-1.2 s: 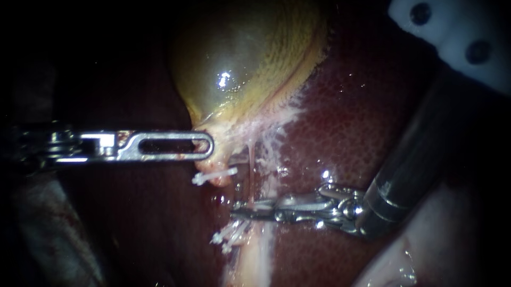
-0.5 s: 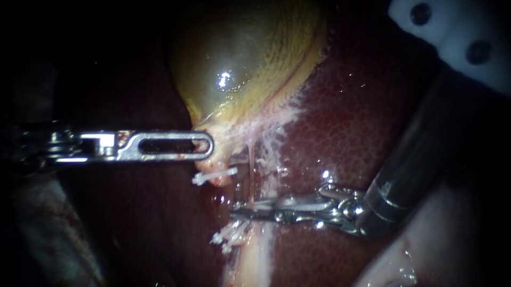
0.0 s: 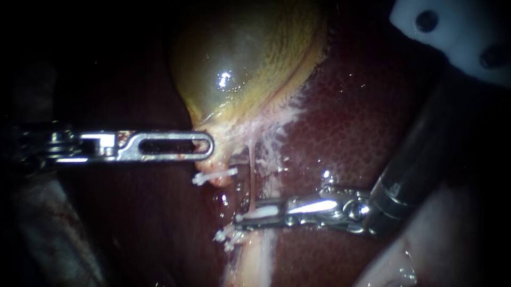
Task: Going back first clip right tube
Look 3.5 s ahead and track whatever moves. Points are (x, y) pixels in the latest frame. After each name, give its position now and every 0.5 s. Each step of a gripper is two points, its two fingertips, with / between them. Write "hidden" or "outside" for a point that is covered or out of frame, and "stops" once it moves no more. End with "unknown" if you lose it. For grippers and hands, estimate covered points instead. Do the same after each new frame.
white surgical clip: (256, 214) (256, 213) (255, 211) (256, 210) (257, 210) (259, 210) (264, 210) (266, 210)
left gripper: (214, 144)/(210, 148) (214, 144)/(210, 148) (214, 144)/(210, 148) (214, 144)/(210, 148) (215, 143)/(211, 147) (220, 143)/(216, 147) (230, 144)/(226, 148) (235, 144)/(231, 148)
right gripper: (238, 214)/(235, 226) (250, 198)/(245, 217) (262, 181)/(256, 208) (282, 163)/(274, 198) (305, 149)/(297, 189) (316, 144)/(306, 184) (314, 145)/(304, 185) (312, 145)/(303, 187)

